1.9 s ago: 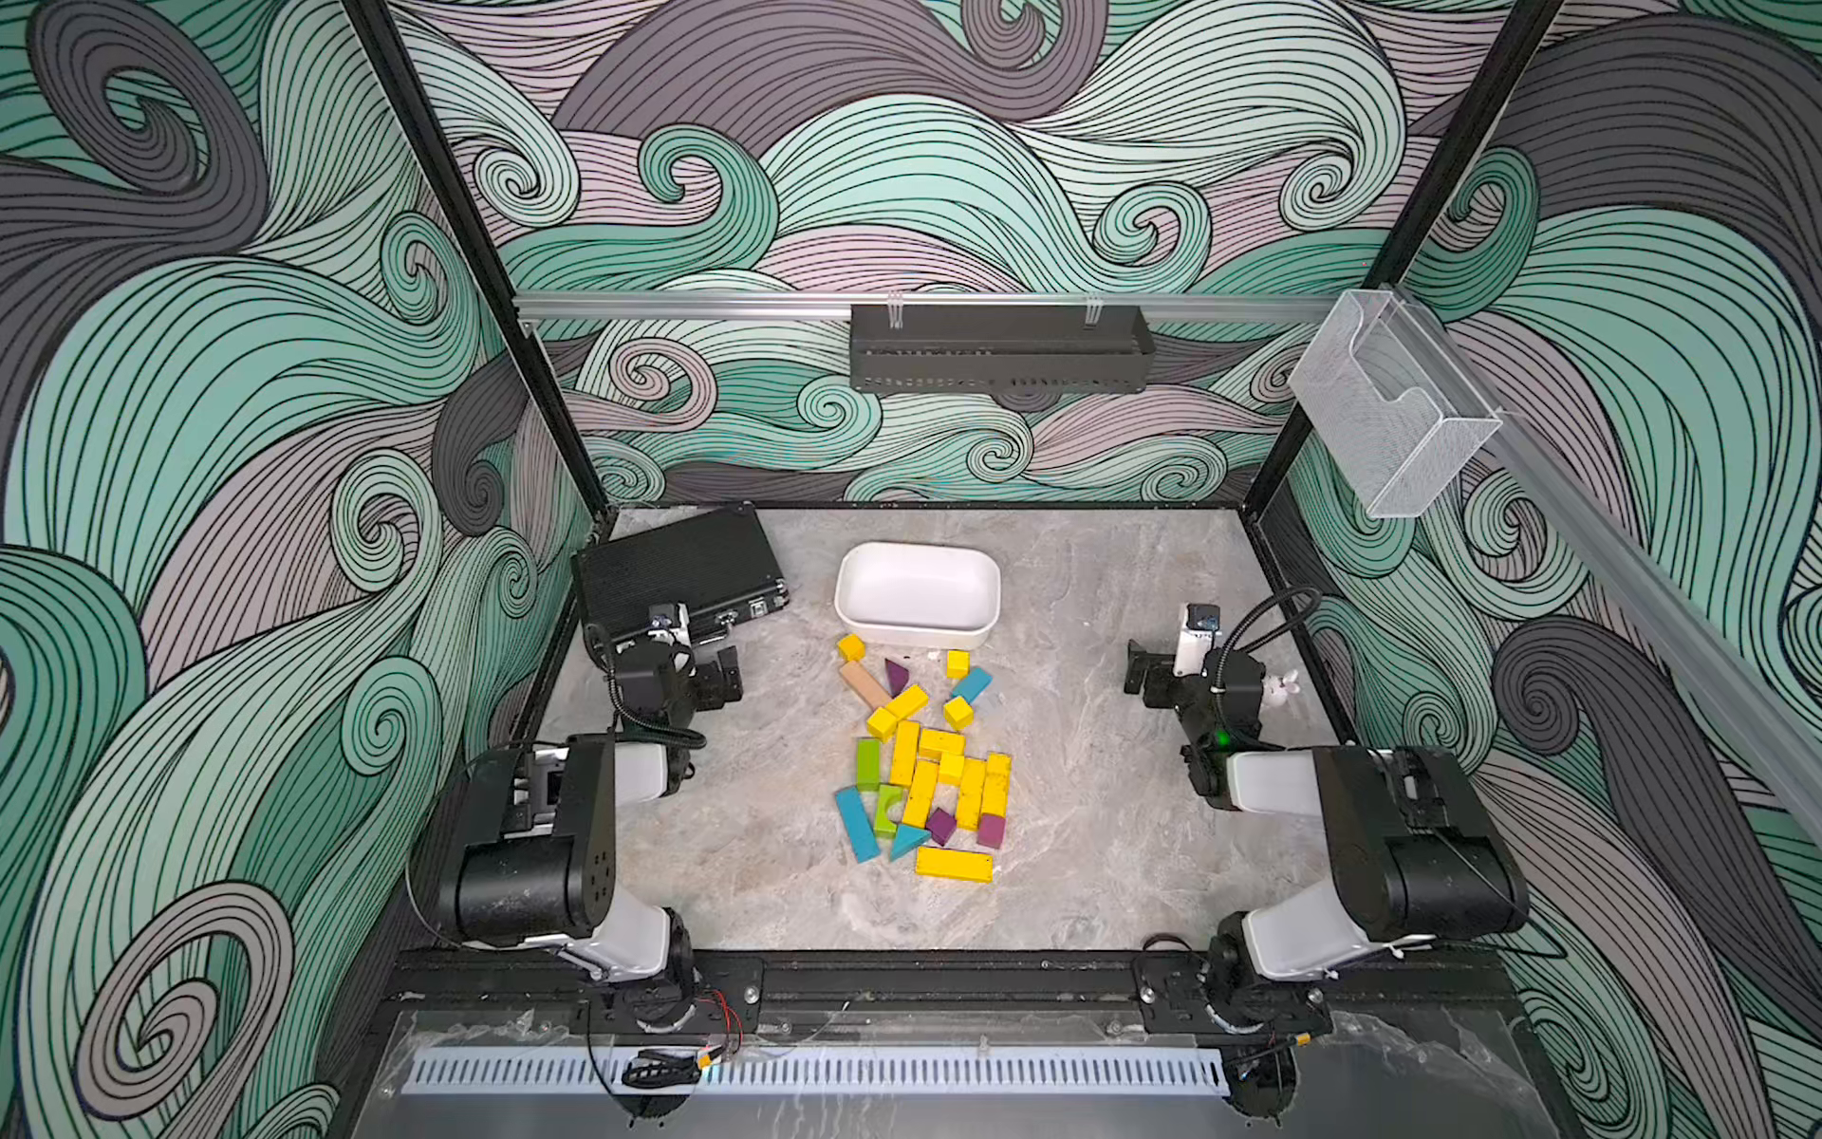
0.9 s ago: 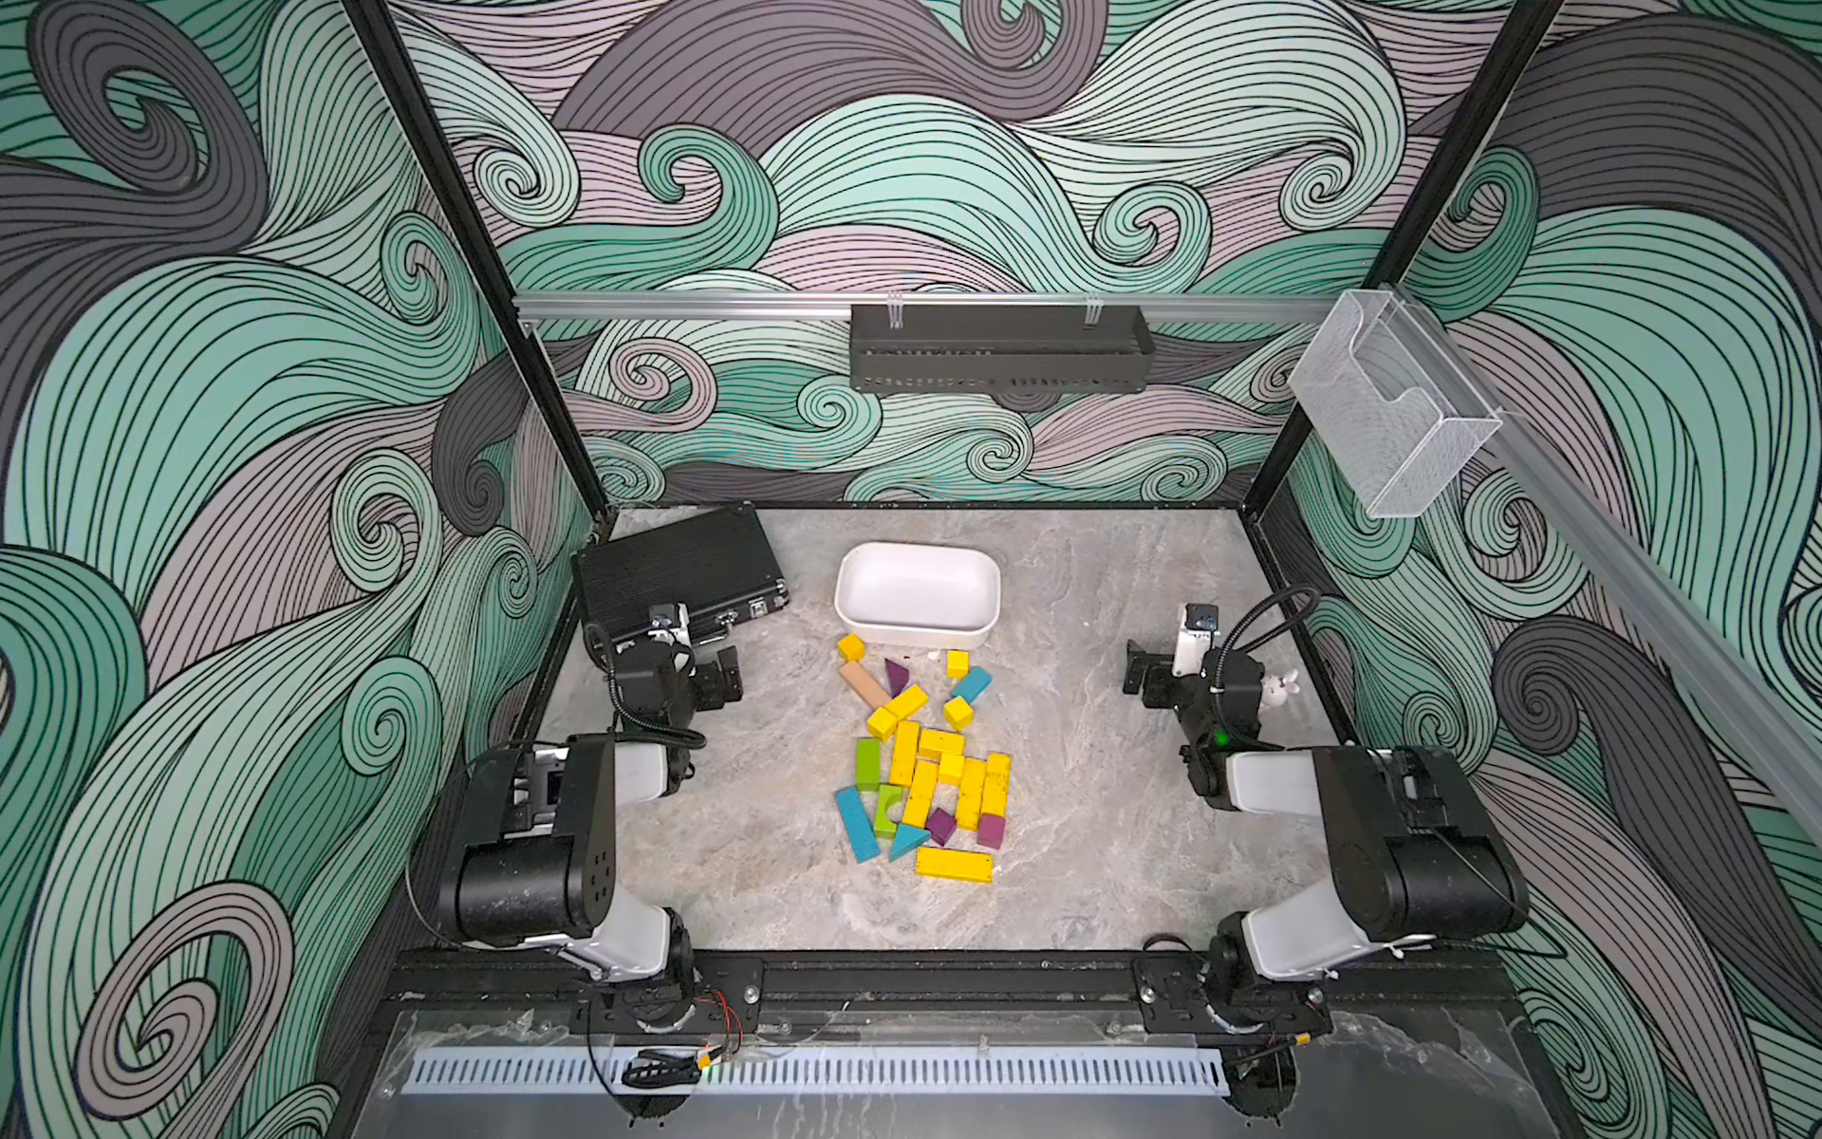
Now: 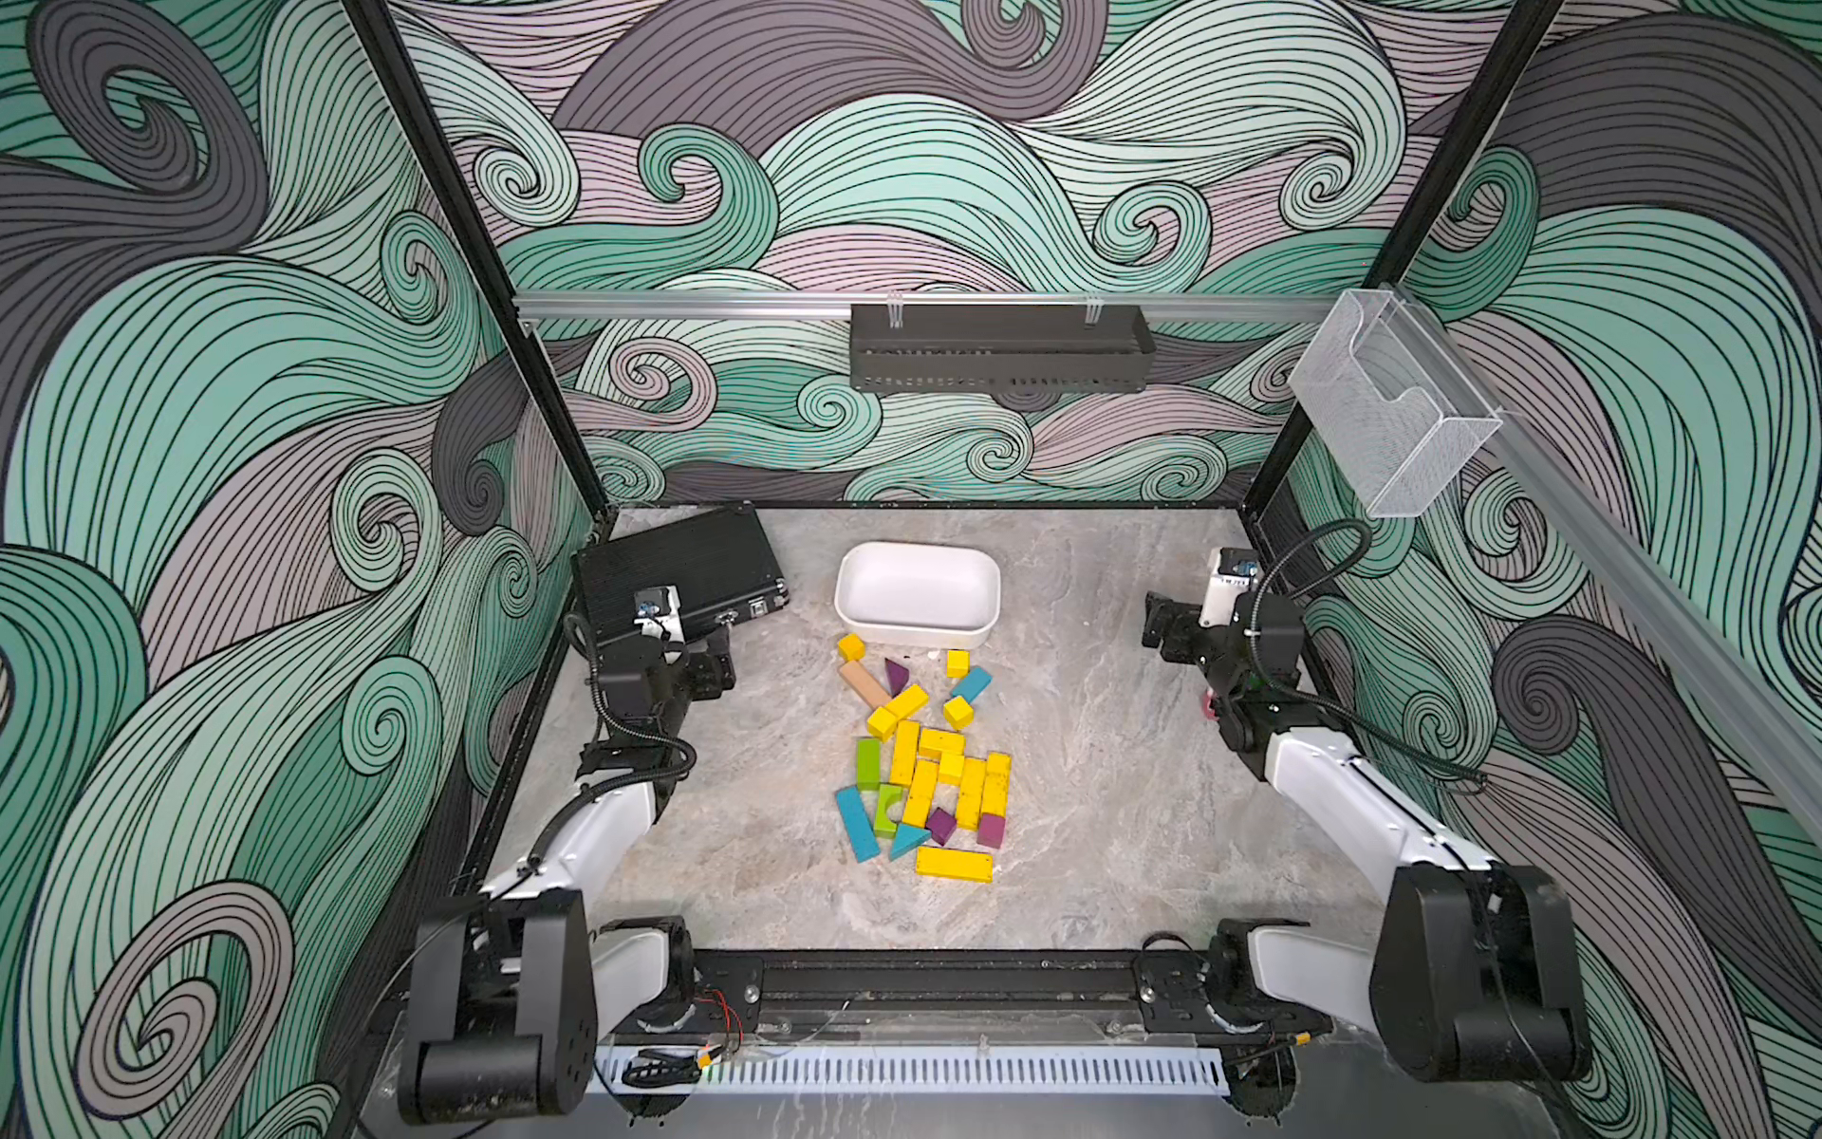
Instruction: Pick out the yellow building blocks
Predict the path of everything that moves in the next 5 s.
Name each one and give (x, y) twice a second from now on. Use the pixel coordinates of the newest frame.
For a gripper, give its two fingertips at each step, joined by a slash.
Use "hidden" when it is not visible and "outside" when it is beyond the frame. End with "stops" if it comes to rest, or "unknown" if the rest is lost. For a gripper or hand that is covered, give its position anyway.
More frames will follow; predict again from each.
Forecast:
robot's left gripper: (666, 638)/(725, 632) (718, 585)/(776, 583) (768, 631)/(820, 655) (783, 692)/(828, 724) (798, 718)/(840, 751) stops
robot's right gripper: (1147, 597)/(1212, 604) (1076, 639)/(1123, 643) (1023, 706)/(1068, 699) (1024, 743)/(1066, 733) (1029, 770)/(1069, 763) (1026, 786)/(1067, 779) (1023, 783)/(1056, 780) (1002, 780)/(1035, 780) (979, 788)/(1011, 788) stops

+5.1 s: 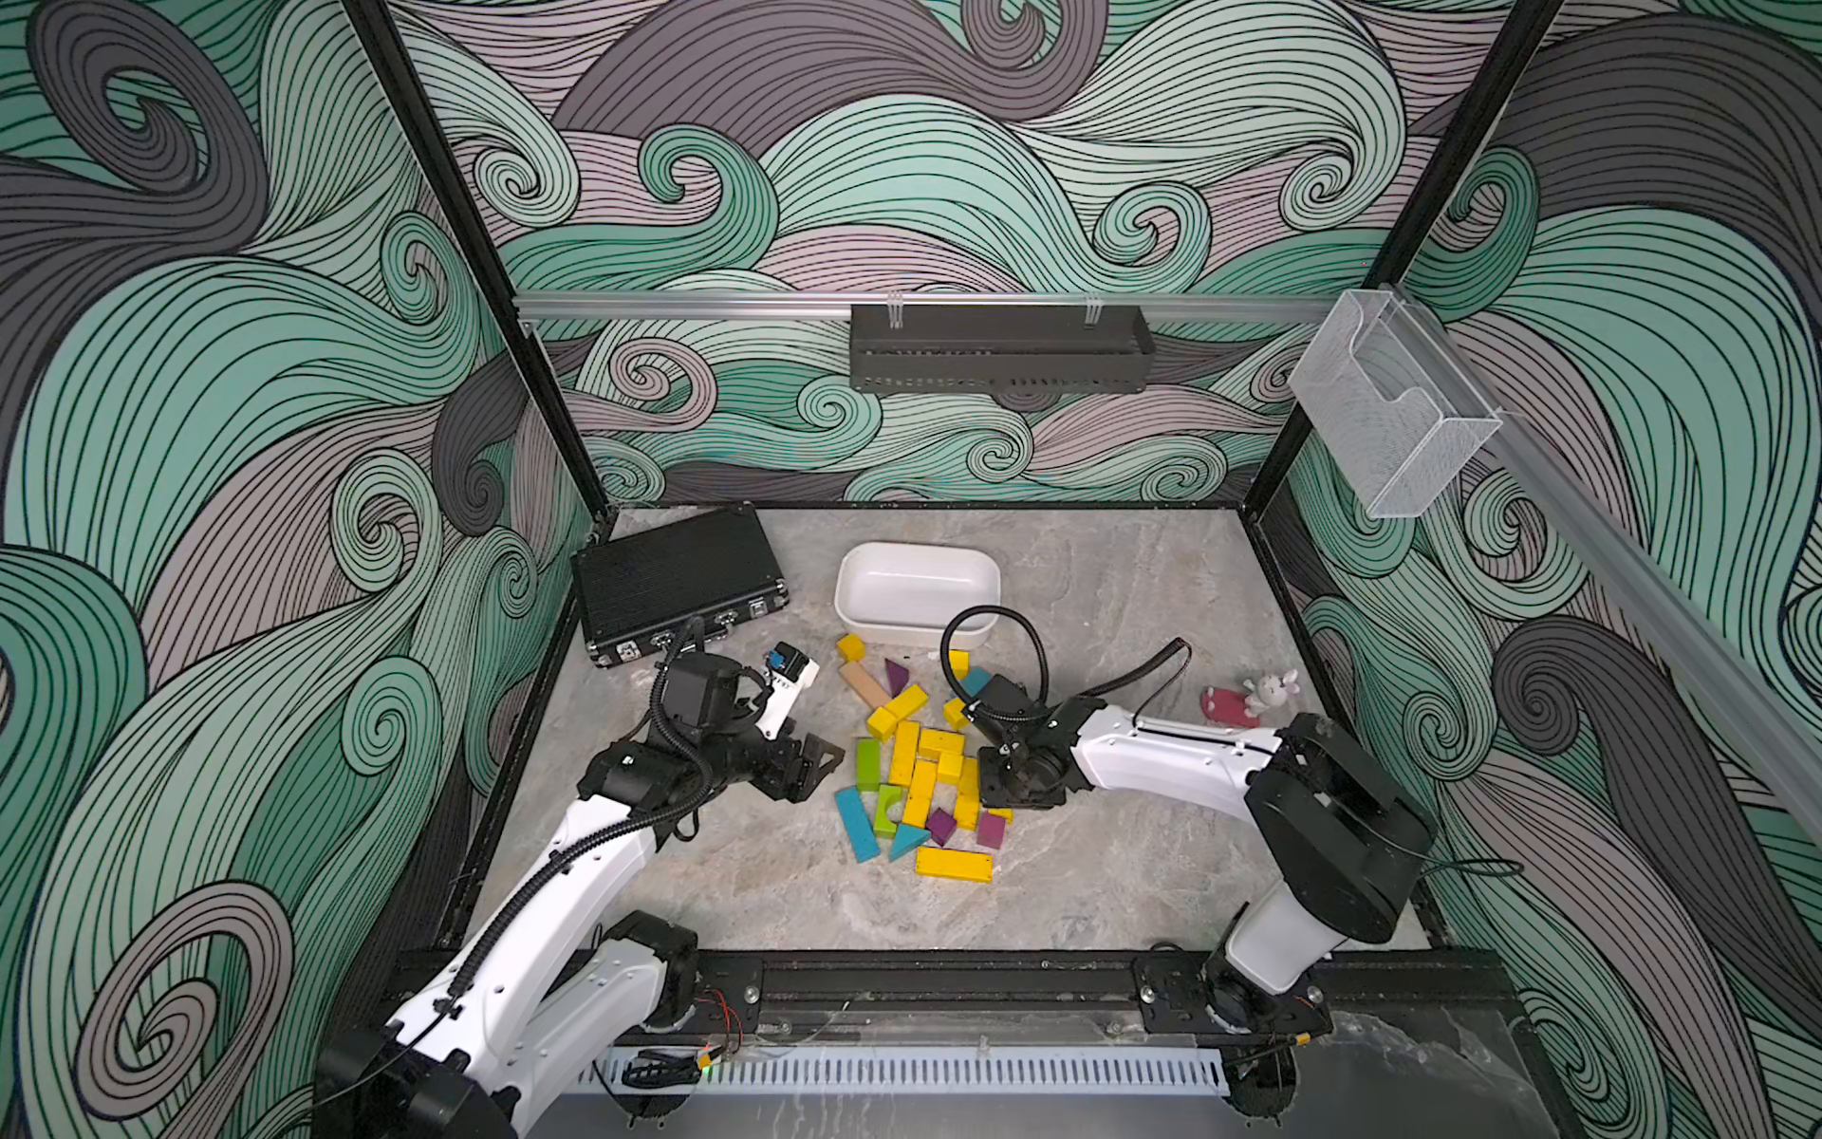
long yellow block: (999, 789) (1004, 791) (1005, 792) (1001, 757) (987, 685) (976, 627) (974, 610) stops
robot's left gripper: (797, 728)/(841, 755) (796, 730)/(841, 757) (795, 730)/(840, 757) (791, 728)/(837, 755) (794, 691)/(842, 716) (840, 586)/(884, 603) (857, 589)/(898, 605) (850, 600)/(892, 613) stops
robot's right gripper: (986, 792)/(1015, 793) (992, 793)/(1013, 792) (996, 795)/(1016, 792) (993, 764)/(1012, 757) (978, 689)/(997, 681) (948, 604)/(966, 599) (958, 596)/(975, 594) (970, 602)/(987, 601) (972, 603)/(989, 601) (965, 595)/(988, 593) (956, 586)/(982, 584)

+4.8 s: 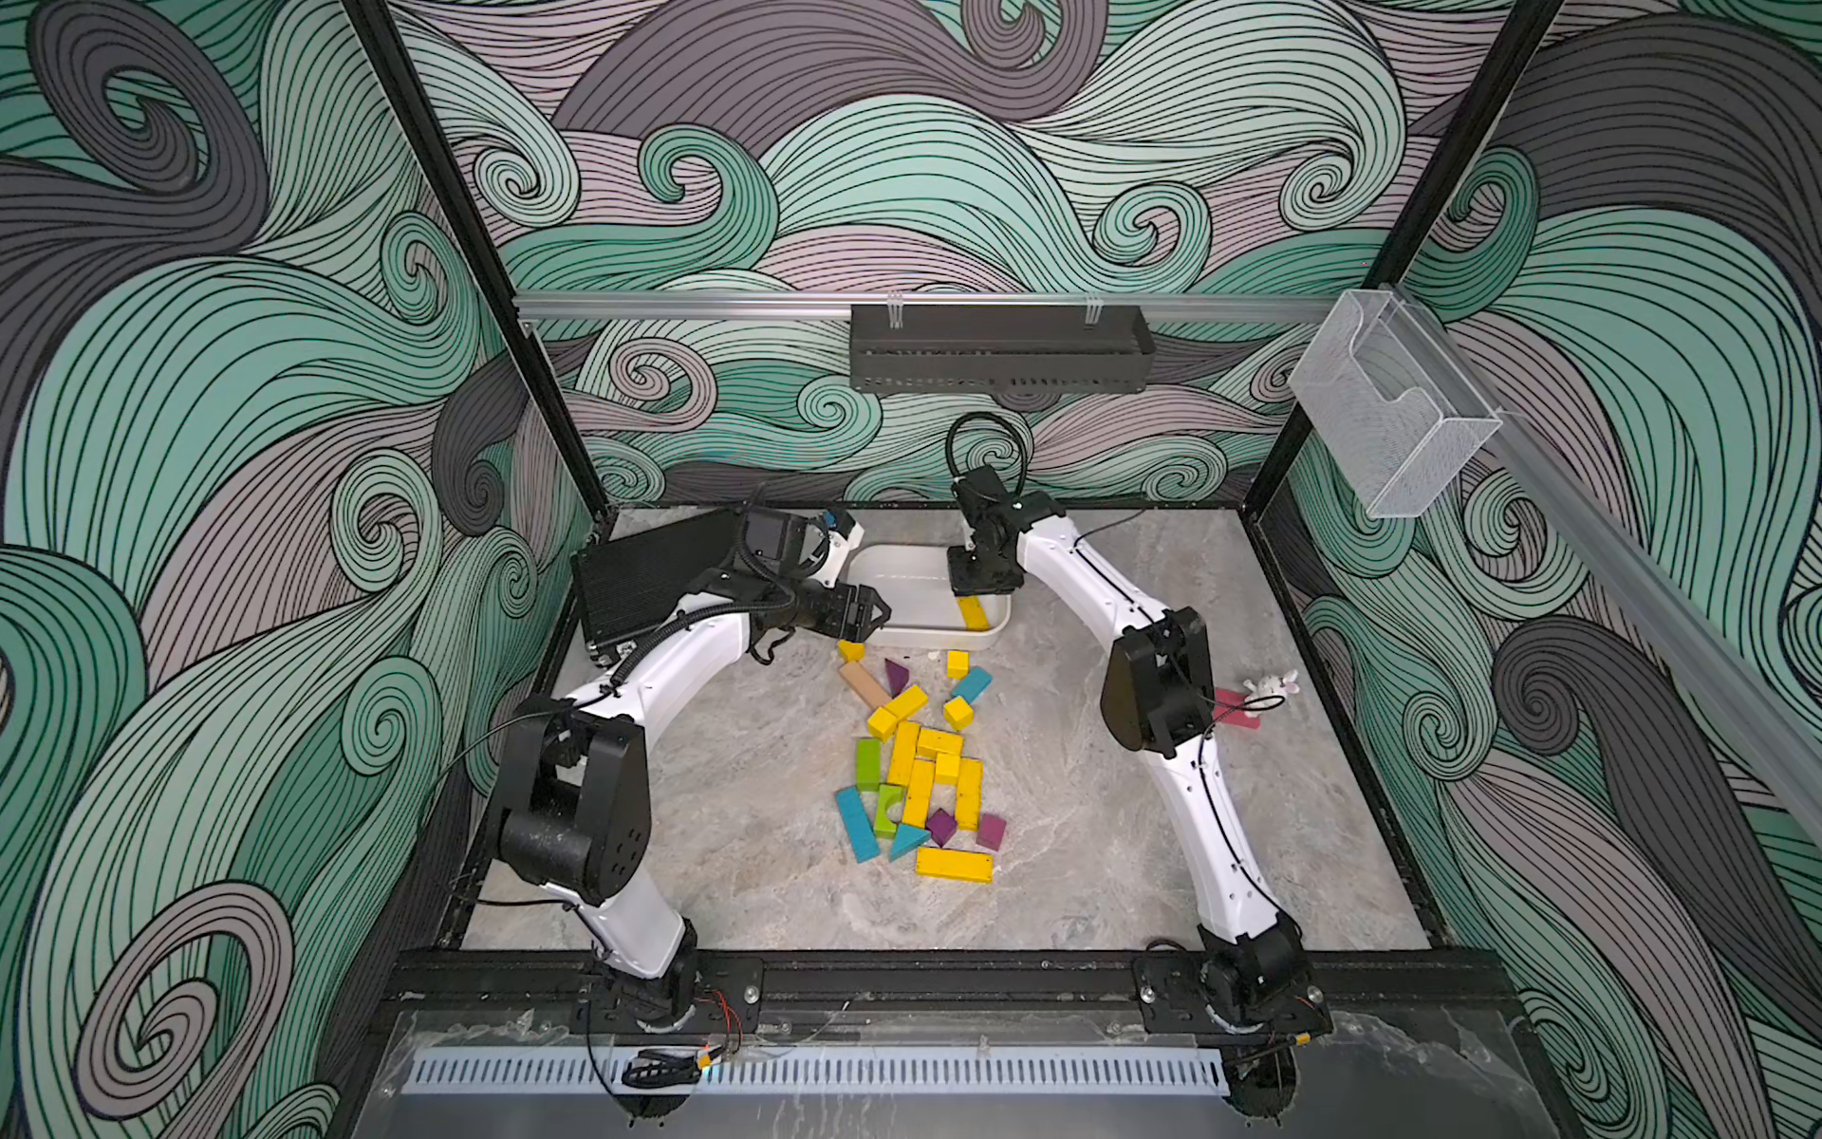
robot's left gripper: (844, 601)/(887, 614) (839, 598)/(882, 612) (825, 583)/(871, 603) (830, 612)/(875, 640) (843, 713)/(882, 754) (847, 754)/(882, 795) stops
robot's right gripper: (958, 587)/(984, 585) (954, 568)/(980, 566) (951, 540)/(980, 536) (956, 629)/(984, 622) (1006, 706)/(1035, 700) (1022, 750)/(1051, 747) (997, 778)/(1026, 776) (966, 791)/(998, 788) (950, 794)/(982, 790) stops

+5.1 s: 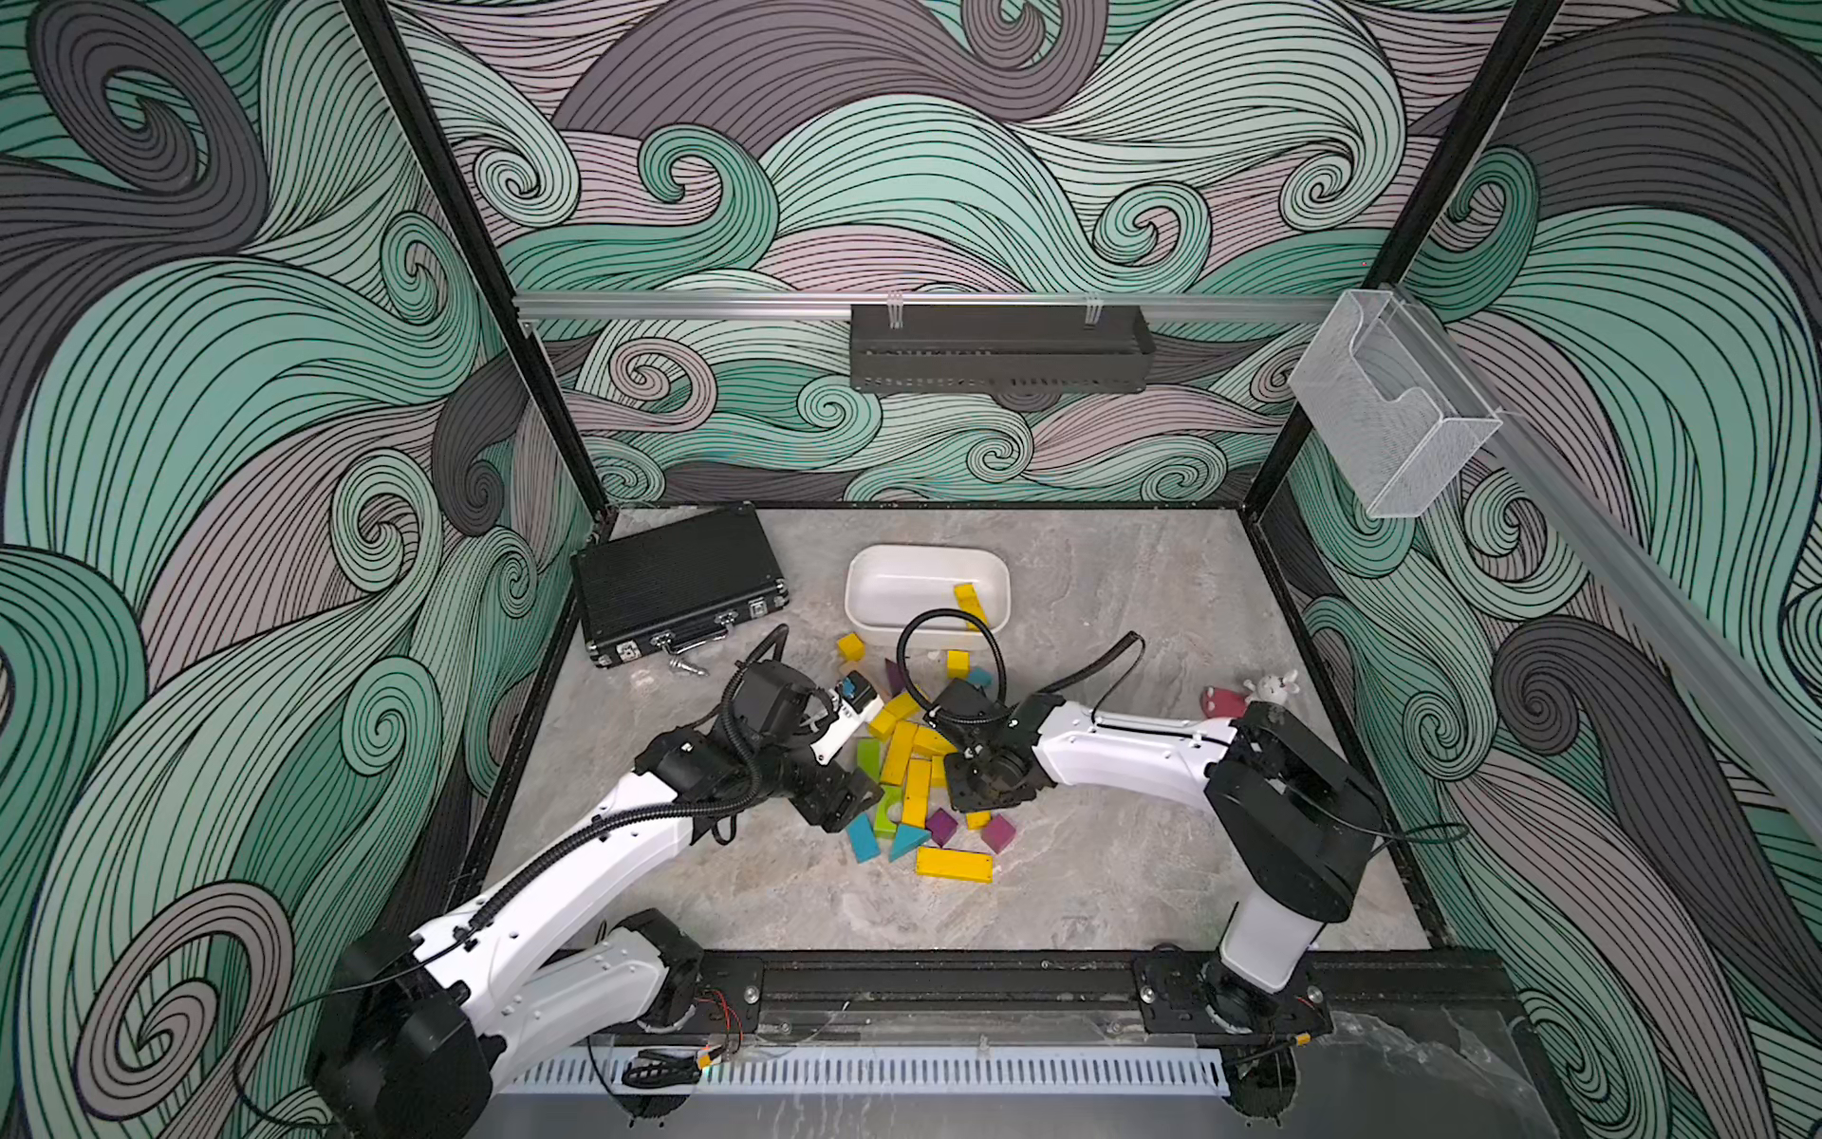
long yellow block: (971, 794) (981, 784) (988, 777) (983, 730) (973, 682) (946, 638) (938, 620) stops
robot's left gripper: (840, 754)/(879, 795) (840, 754)/(879, 795) (839, 752)/(878, 794) (843, 706)/(885, 747) (846, 642)/(893, 679) (847, 598)/(894, 629) (856, 584)/(897, 602) (862, 606)/(903, 620) (863, 605)/(904, 619) (857, 603)/(897, 619) (872, 622)/(907, 661)
robot's right gripper: (963, 794)/(984, 792) (975, 784)/(995, 783) (978, 773)/(998, 771) (971, 729)/(991, 726) (959, 674)/(979, 672) (930, 632)/(948, 631) (922, 598)/(940, 598) (927, 604)/(946, 605) (923, 598)/(949, 599) (922, 575)/(949, 575) (973, 622)/(999, 620)

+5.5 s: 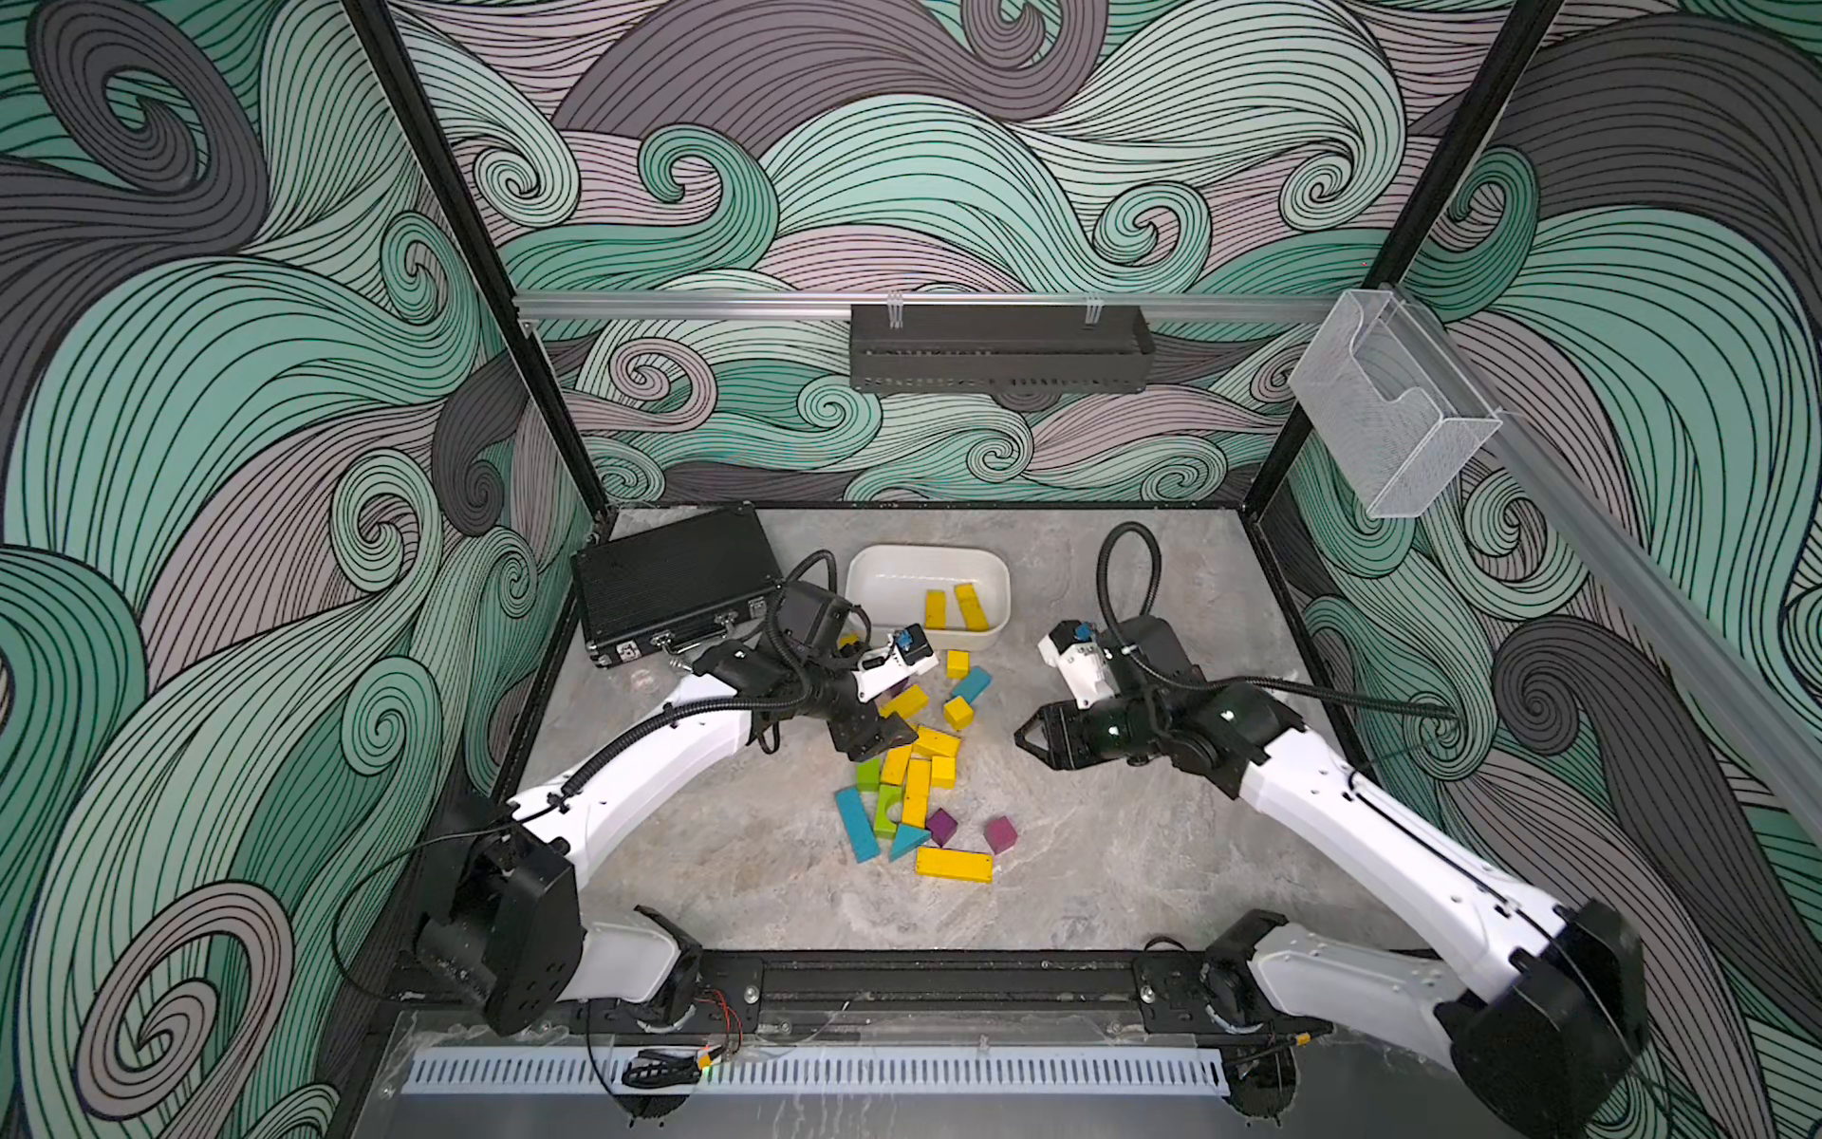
short yellow block: (937, 743) (937, 743) (937, 743) (937, 743) (939, 743) (939, 743) (942, 733) (932, 687) (928, 588) hidden hidden
robot's left gripper: (892, 685)/(912, 736) (910, 714)/(925, 757) (928, 724)/(937, 756) (932, 740)/(937, 761) (934, 729)/(938, 756) (929, 740)/(933, 758) (933, 725)/(936, 744) (934, 681)/(939, 700) (918, 581)/(931, 595) (897, 565)/(913, 573) (894, 586)/(910, 593)
robot's right gripper: (1017, 739)/(1043, 733) (1029, 803)/(1071, 792) (1029, 800)/(1080, 788) (1026, 803)/(1079, 794) (1023, 796)/(1074, 788) (1025, 794)/(1075, 786) (1019, 788)/(1071, 781) (1003, 734)/(1058, 725) (984, 665)/(1043, 660) stops

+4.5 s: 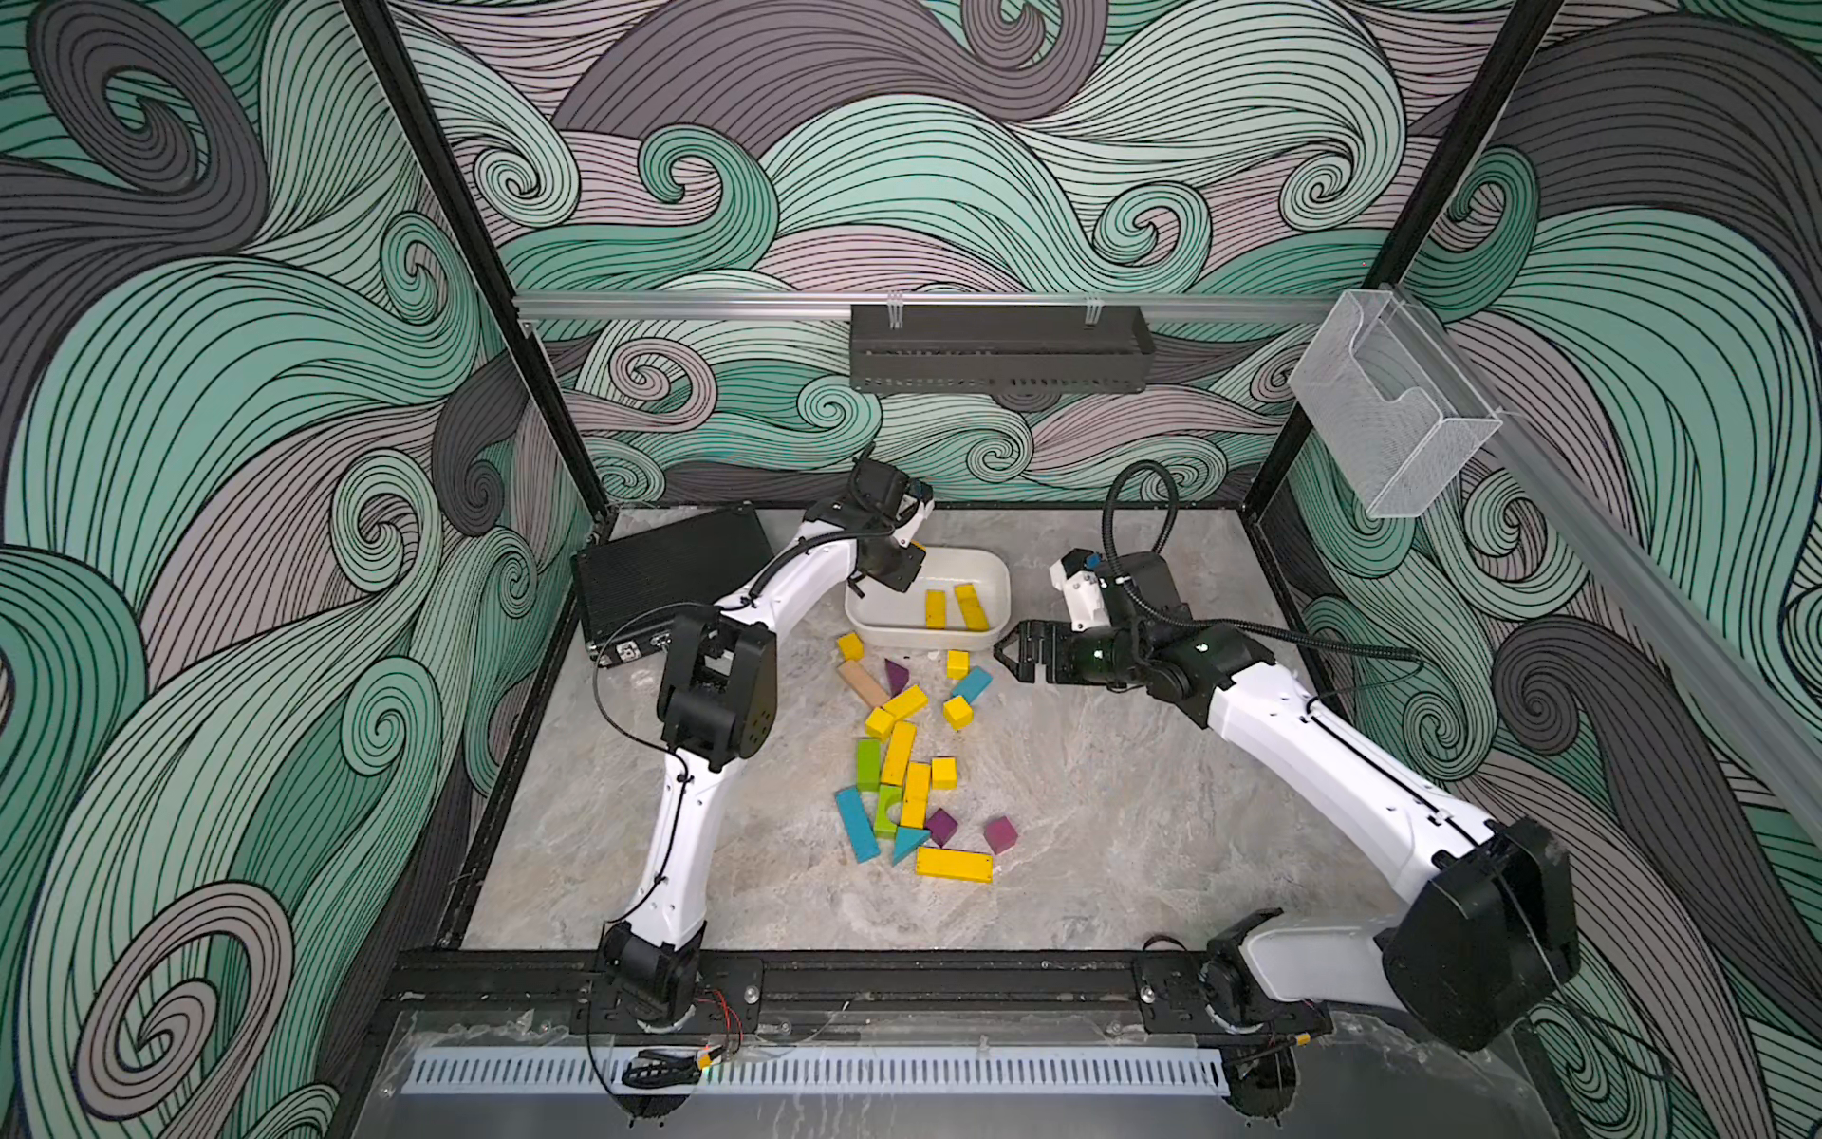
robot's left gripper: (898, 565)/(914, 573) (893, 586)/(909, 593) (886, 594)/(902, 600) (887, 576)/(912, 585) (889, 554)/(913, 562) (882, 521)/(916, 533) (854, 585)/(894, 604) (839, 710)/(876, 744) (866, 798)/(888, 850) (858, 776)/(887, 837) (850, 770)/(879, 831)
robot's right gripper: (996, 651)/(1055, 654) (995, 657)/(1053, 662) (995, 664)/(1052, 669) (996, 665)/(1053, 670) (1000, 666)/(1052, 670) (1001, 688)/(1051, 692) (1007, 718)/(1042, 722) (984, 763)/(1026, 759) (993, 806)/(1029, 800) (950, 782)/(989, 773) (926, 780)/(958, 773)

